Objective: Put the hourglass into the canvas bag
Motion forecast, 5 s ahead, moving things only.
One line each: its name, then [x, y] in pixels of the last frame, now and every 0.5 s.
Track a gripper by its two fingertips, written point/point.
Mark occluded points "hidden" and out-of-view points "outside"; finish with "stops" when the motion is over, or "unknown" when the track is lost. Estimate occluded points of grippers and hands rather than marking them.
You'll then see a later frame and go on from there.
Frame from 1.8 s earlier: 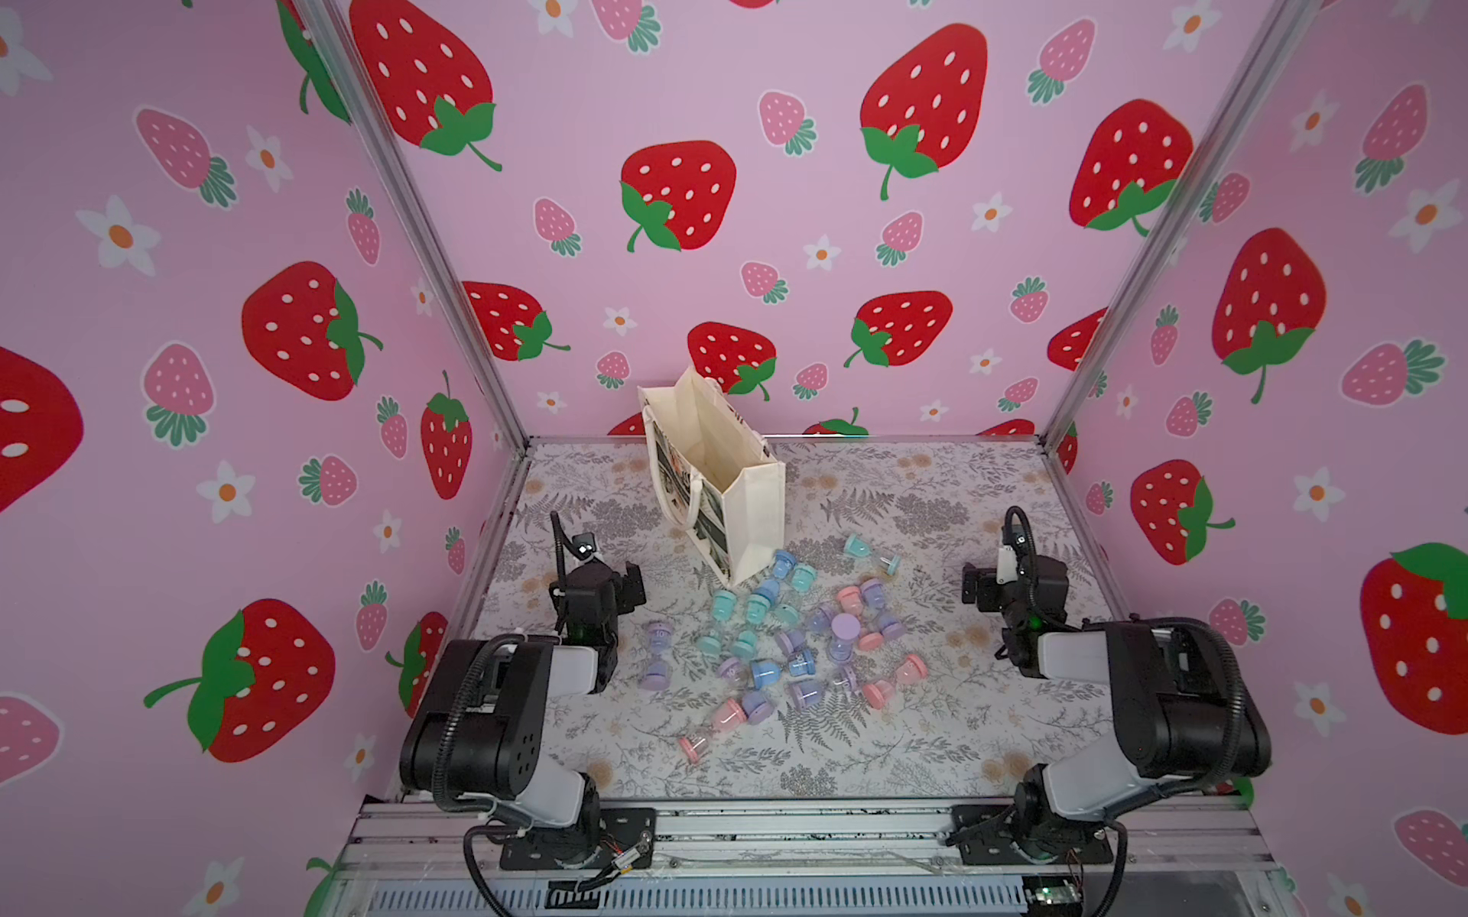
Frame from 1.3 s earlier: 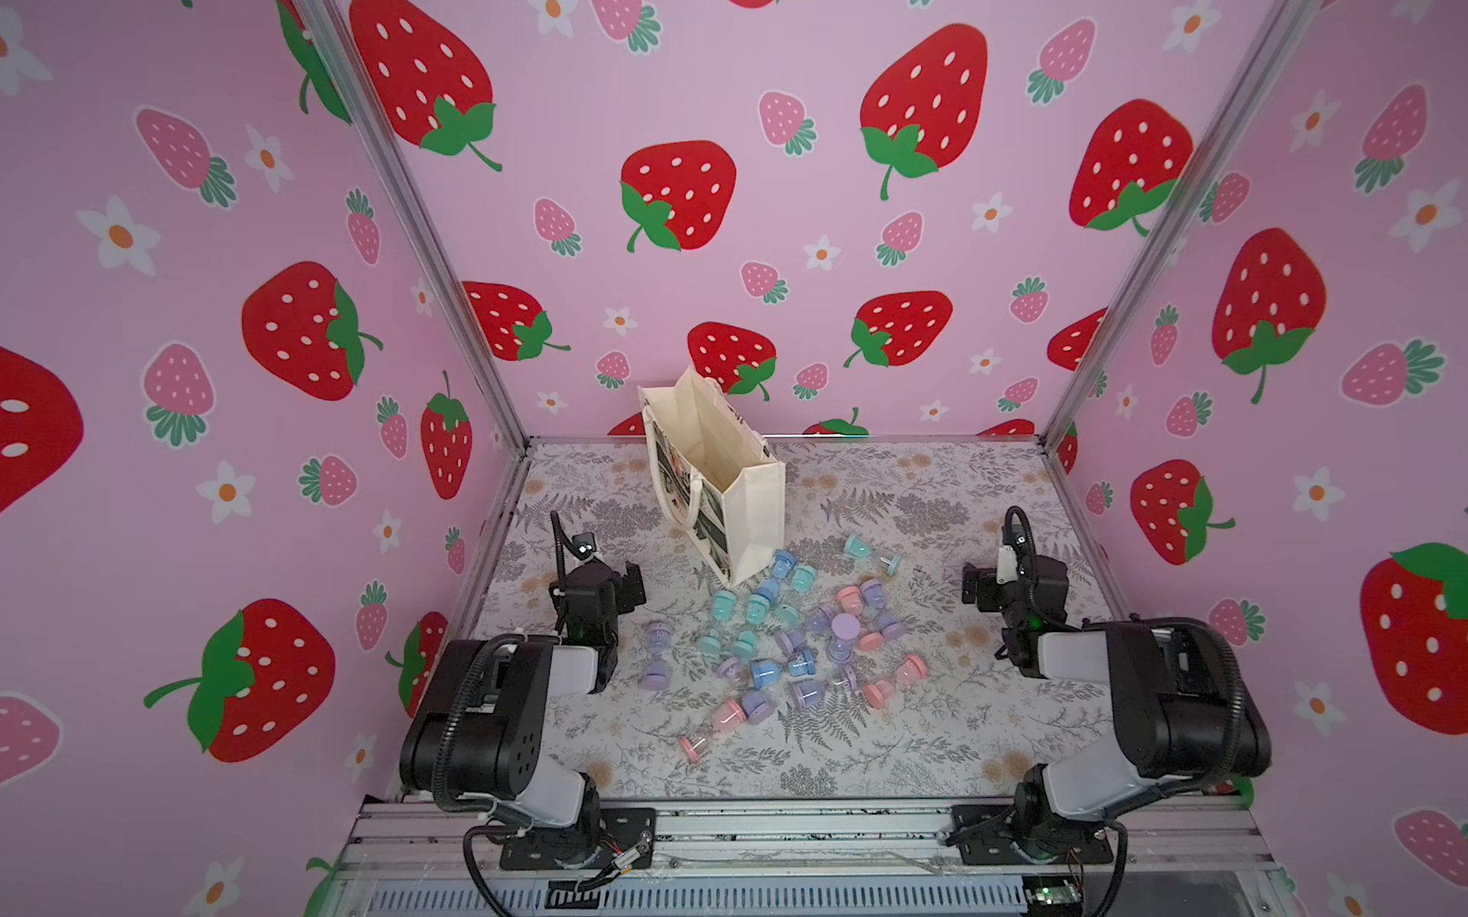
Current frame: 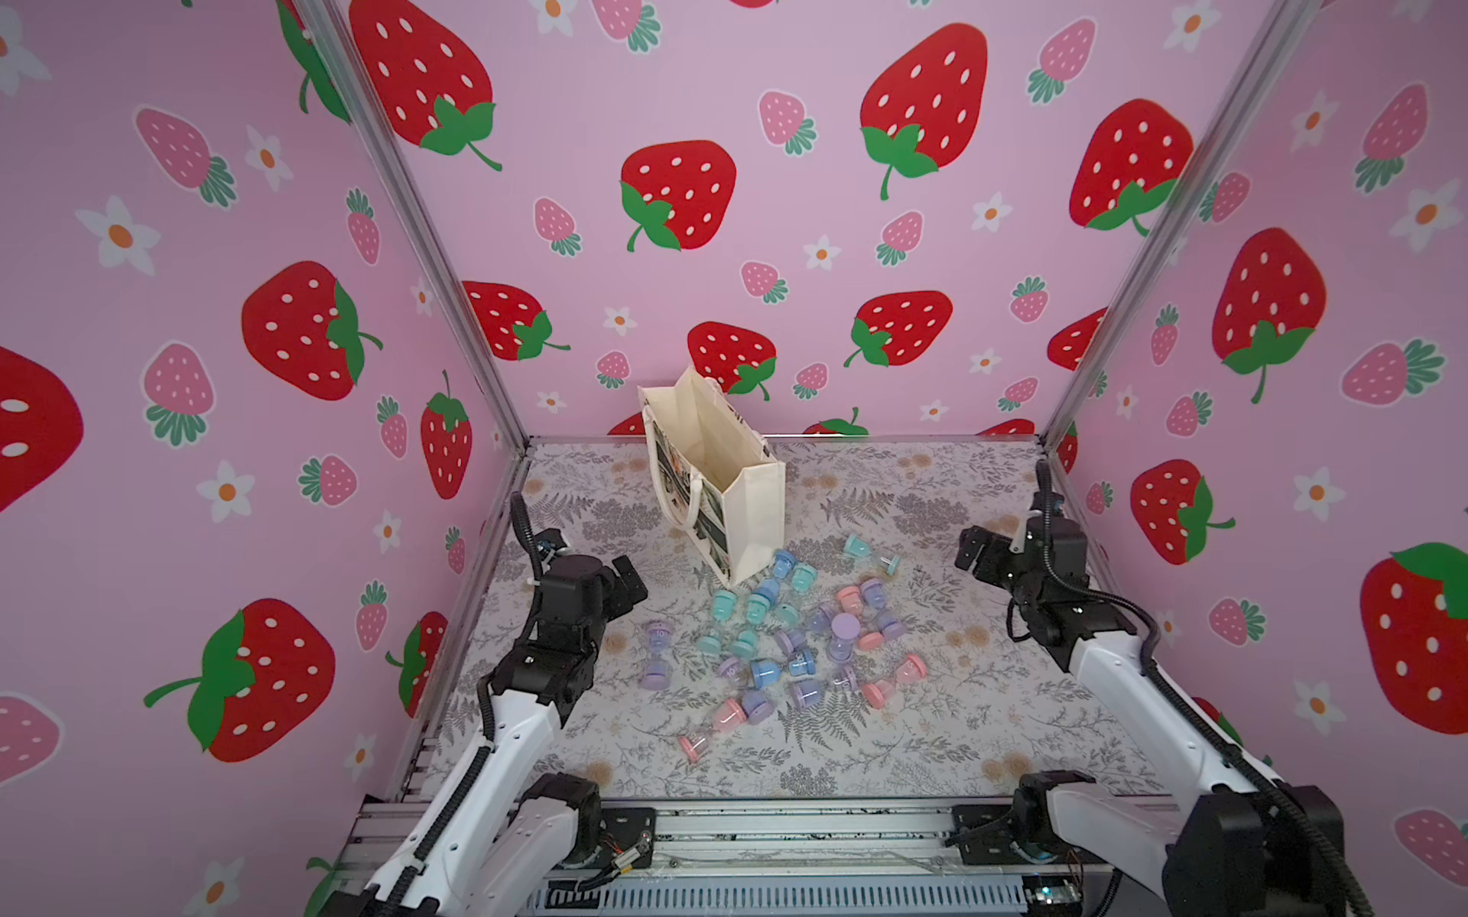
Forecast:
purple hourglass: [656, 656] hidden hidden hidden hidden hidden hidden [656, 514] hidden hidden hidden
robot's left gripper: [573, 589]/[627, 562] [618, 646]/[674, 631] [633, 694]/[679, 682] [643, 690]/[683, 681] [652, 684]/[680, 676] [655, 682]/[679, 676] [647, 675]/[672, 667] [635, 603]/[663, 596] [675, 494]/[704, 490] [693, 434]/[720, 430] [698, 438]/[721, 434]
robot's right gripper: [962, 534]/[1013, 555] [863, 583]/[915, 578] [803, 626]/[851, 605] [782, 633]/[827, 608] [780, 629]/[826, 605] [782, 626]/[828, 602] [785, 617]/[833, 595] [799, 576]/[848, 559] [819, 520]/[870, 508] [819, 516]/[868, 507] [807, 509]/[855, 501]

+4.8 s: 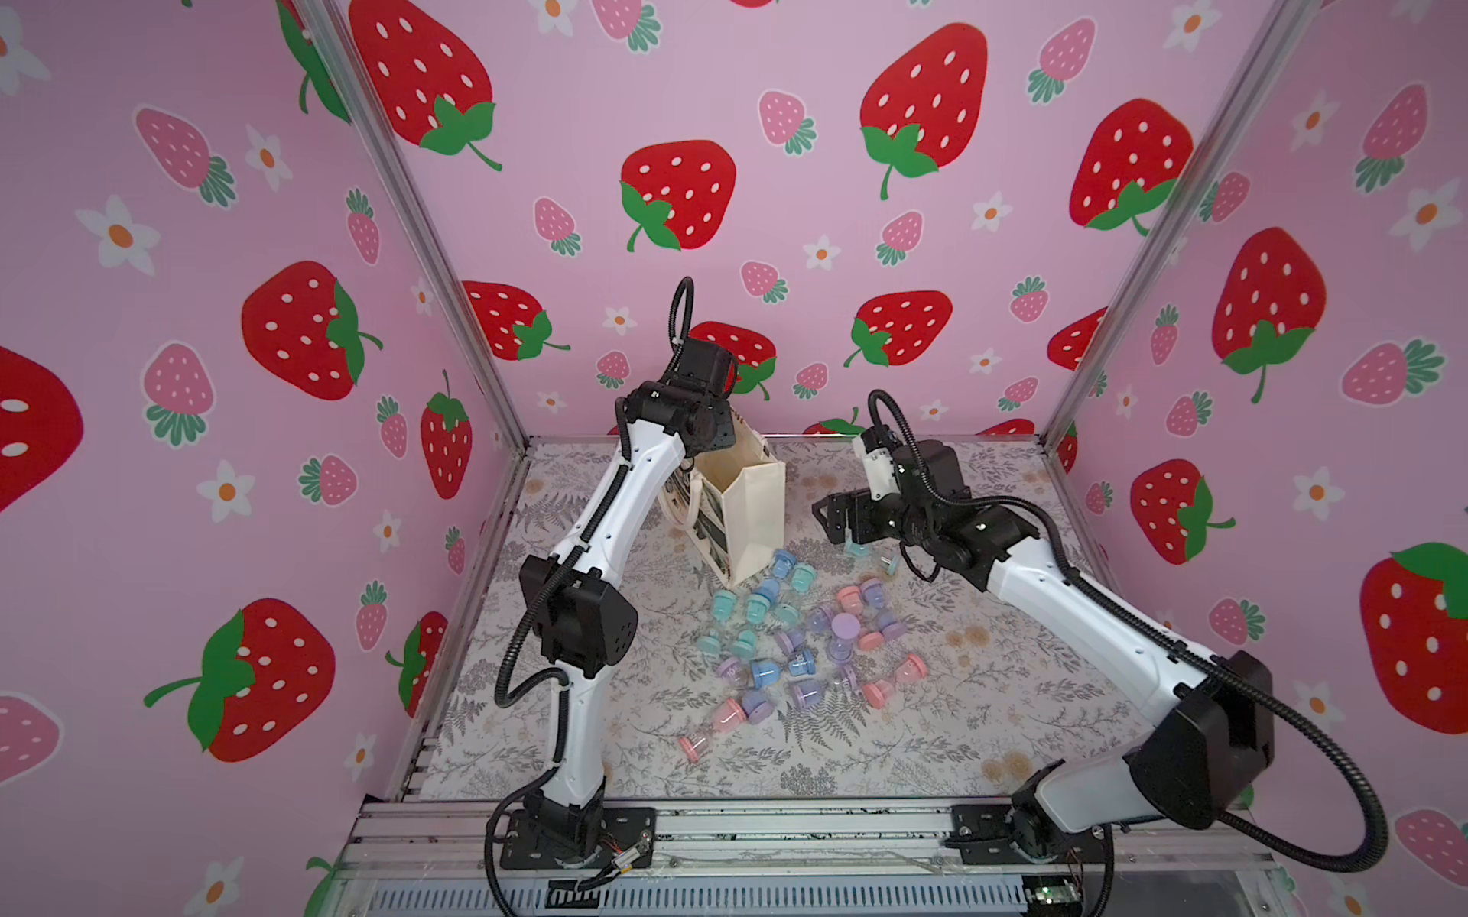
robot's left gripper: [695, 436]/[719, 432] [696, 451]/[719, 448] [701, 477]/[722, 475] [699, 479]/[725, 478] [690, 445]/[729, 441] [691, 448]/[738, 446] [735, 563]/[781, 578] [814, 615]/[850, 641] [834, 624]/[862, 650] [842, 620]/[862, 639] [842, 620]/[860, 637]
robot's right gripper: [814, 510]/[862, 501] [803, 510]/[850, 501] [803, 511]/[850, 502] [805, 510]/[852, 501] [812, 509]/[860, 500] [821, 523]/[870, 512] [839, 587]/[890, 574] [879, 619]/[933, 618] stops

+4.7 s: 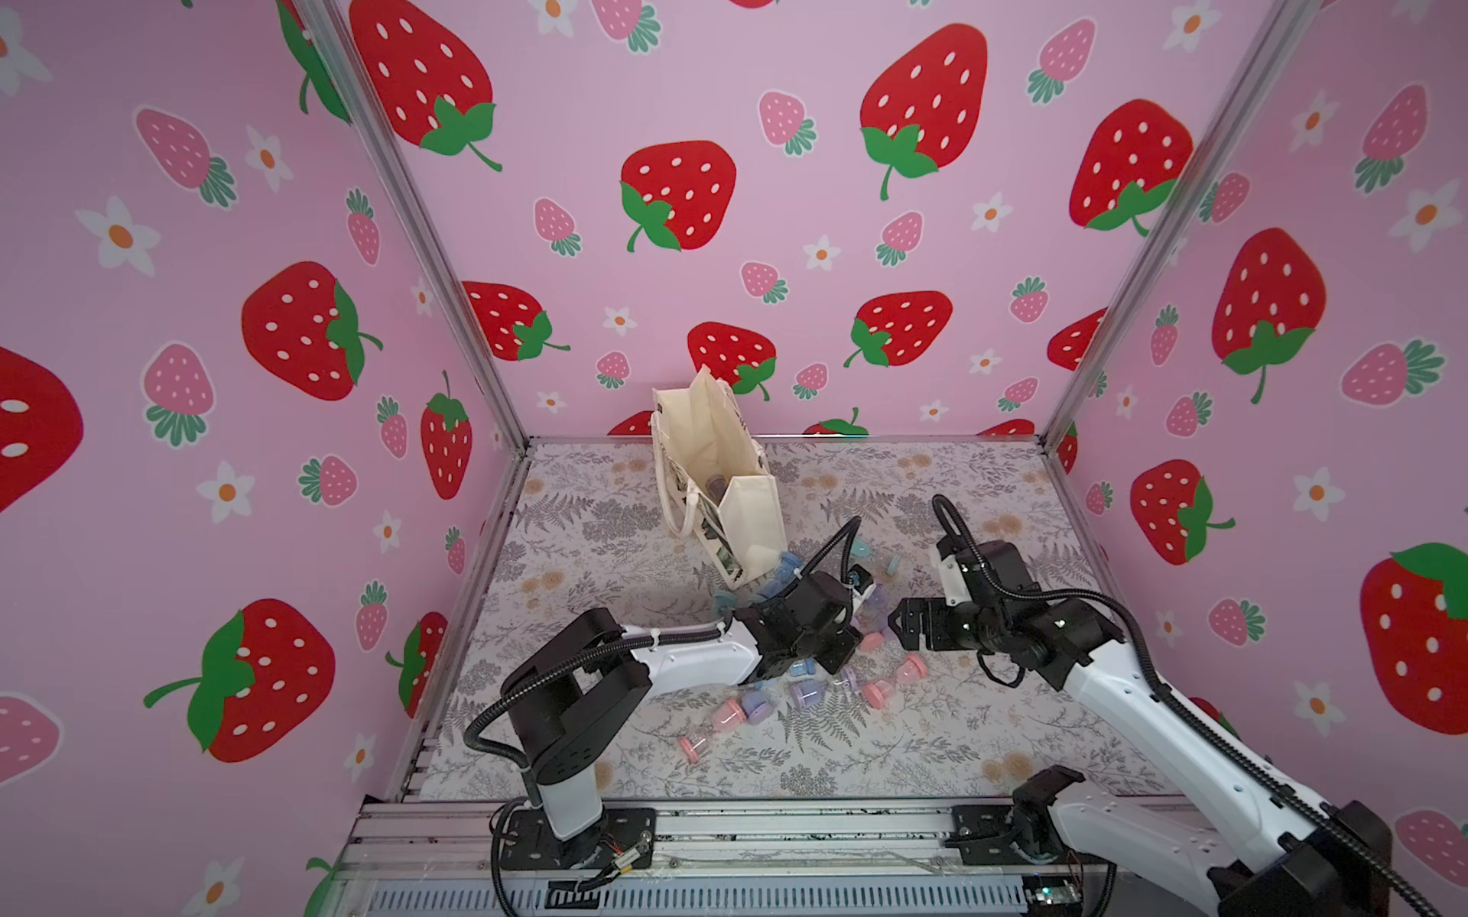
purple hourglass: hidden hidden hidden [782, 534] [732, 473] [730, 459] [732, 456] hidden hidden hidden hidden
robot's left gripper: [843, 621]/[861, 638] [841, 612]/[860, 629] [828, 575]/[850, 588] [772, 504]/[799, 510] [709, 441]/[734, 436] [704, 424]/[726, 415] [723, 450]/[743, 442] [724, 474]/[745, 468] [726, 475]/[748, 470] [716, 467]/[750, 460] [710, 426]/[751, 419]
robot's right gripper: [891, 620]/[943, 623] [890, 619]/[943, 622] [884, 595]/[934, 594] [859, 553]/[903, 549] [811, 527]/[852, 513] [792, 514]/[833, 500] [793, 514]/[834, 499] [793, 517]/[835, 503] [797, 517]/[840, 504] [800, 518]/[844, 505] [816, 517]/[862, 506]

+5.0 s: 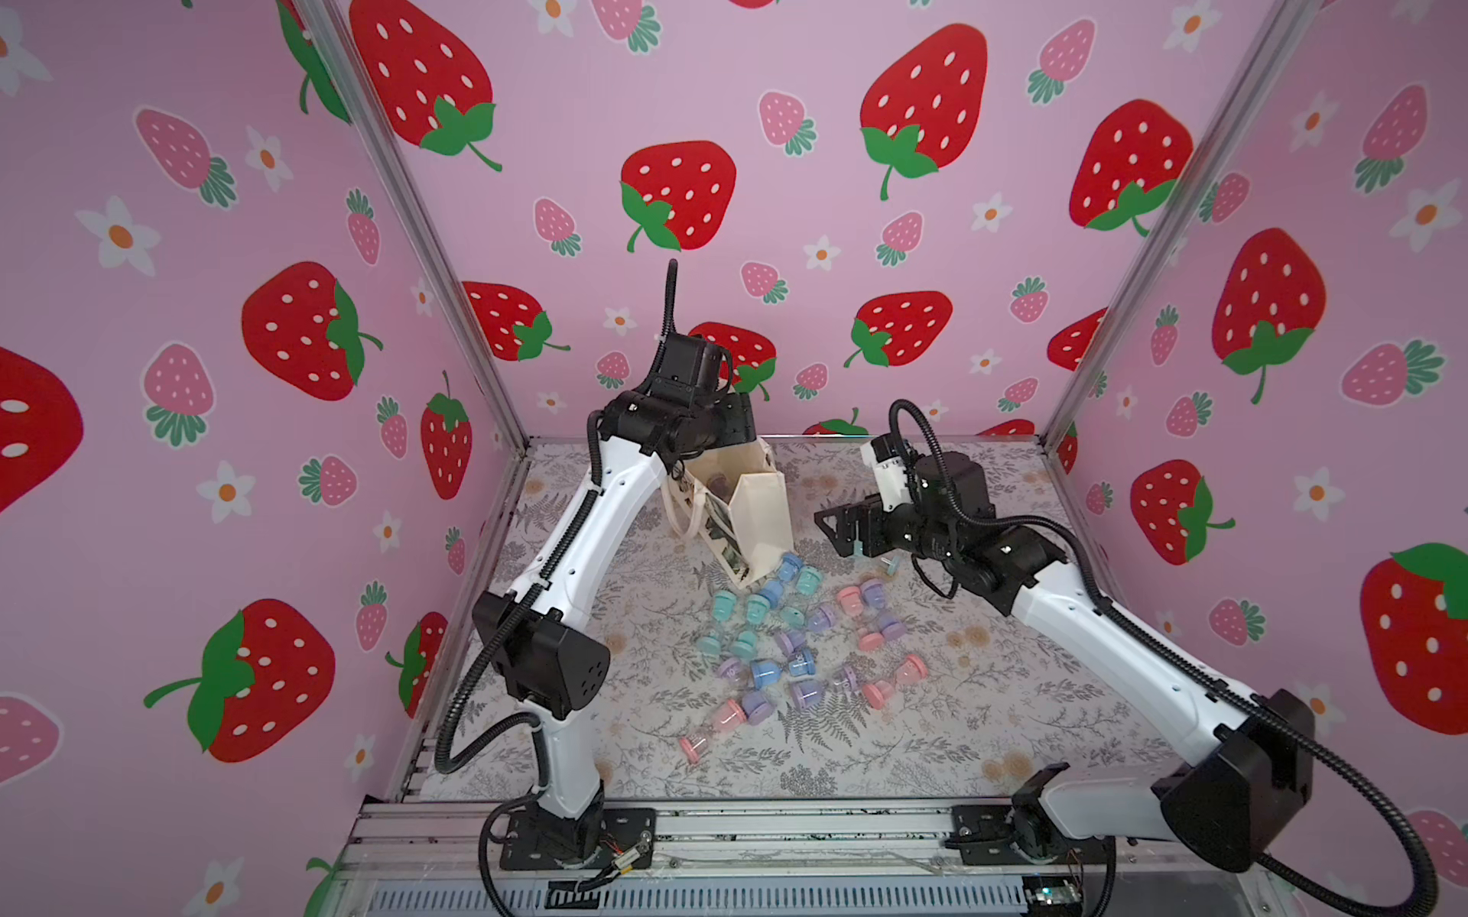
teal hourglass: [716, 626] [716, 626] hidden hidden hidden hidden hidden hidden hidden [689, 545] [700, 502]
robot's left gripper: [710, 426]/[751, 419] [694, 493]/[742, 493] [689, 604]/[735, 607] [688, 637]/[728, 636] [692, 640]/[727, 638] [697, 642]/[726, 641] [701, 641]/[725, 640] [700, 634]/[725, 633] [678, 626]/[704, 622] [673, 571]/[701, 567] [700, 502]/[727, 498]
robot's right gripper: [817, 517]/[862, 506] [824, 555]/[870, 542] [810, 618]/[853, 600] [792, 628]/[832, 611] [786, 628]/[826, 611] [785, 627]/[826, 612] [786, 627]/[827, 611] [786, 620]/[828, 605] [795, 590]/[837, 577] [805, 556]/[847, 545] [802, 519]/[844, 509]

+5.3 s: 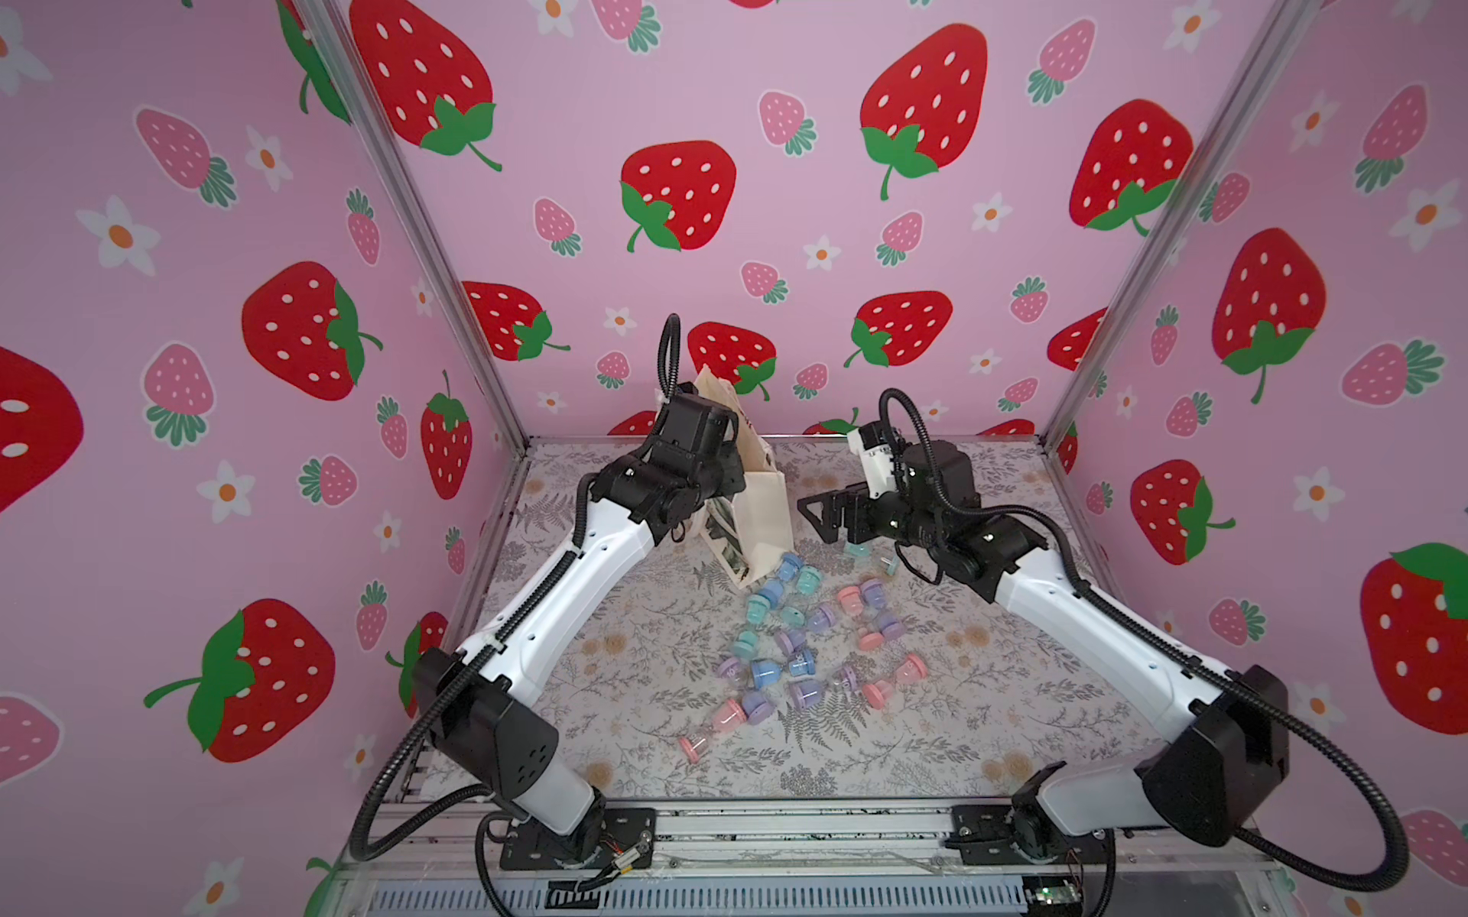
robot's left gripper: [707, 466]/[733, 460] [708, 446]/[732, 440] [713, 454]/[735, 448] [713, 465]/[736, 459] [712, 462]/[740, 455] [710, 420]/[747, 412] [698, 486]/[742, 486] [706, 581]/[748, 589] [724, 628]/[761, 637] [728, 643]/[761, 651] [730, 643]/[758, 650]
robot's right gripper: [800, 504]/[843, 495] [794, 495]/[837, 486] [790, 498]/[833, 490] [791, 497]/[834, 490] [793, 497]/[835, 490] [804, 498]/[847, 490] [808, 552]/[851, 540] [798, 615]/[839, 596] [798, 634]/[839, 616] stops

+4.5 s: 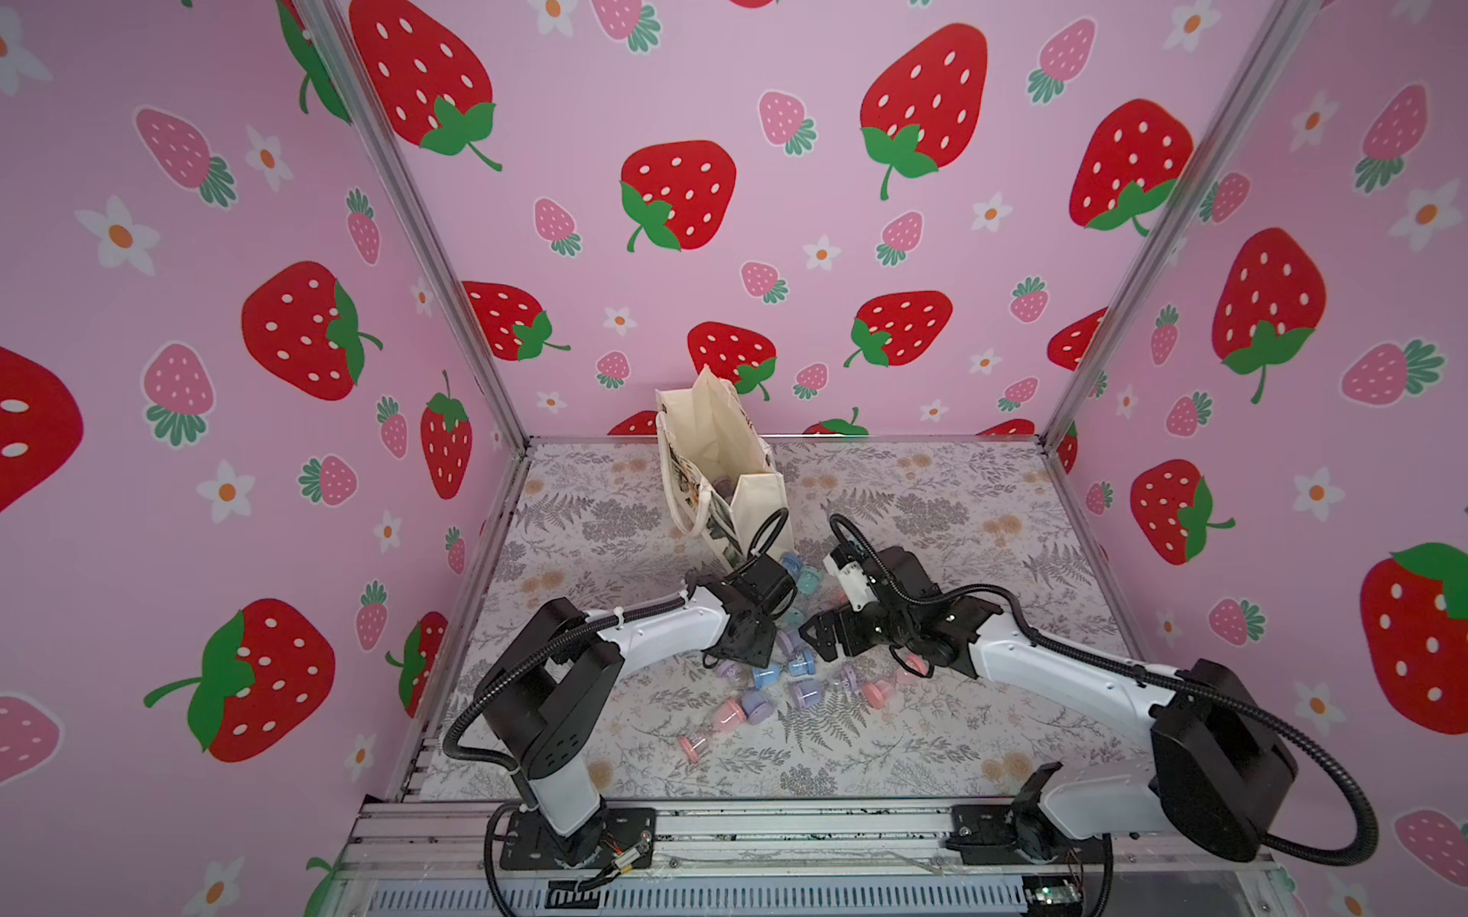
teal hourglass: hidden hidden hidden hidden hidden [732, 557] [727, 487] hidden hidden hidden hidden
robot's left gripper: [728, 643]/[761, 651] [730, 643]/[758, 650] [732, 642]/[755, 649] [734, 630]/[758, 636] [729, 612]/[755, 615] [714, 575]/[741, 577] [715, 500]/[742, 497] [712, 456]/[738, 451] [712, 450]/[735, 444] [717, 468]/[739, 464] [713, 468]/[743, 463]
robot's right gripper: [801, 633]/[843, 617] [801, 631]/[843, 615] [801, 628]/[843, 613] [804, 620]/[847, 606] [807, 604]/[849, 591] [806, 565]/[848, 553] [801, 523]/[844, 512] [794, 509]/[838, 500] stops

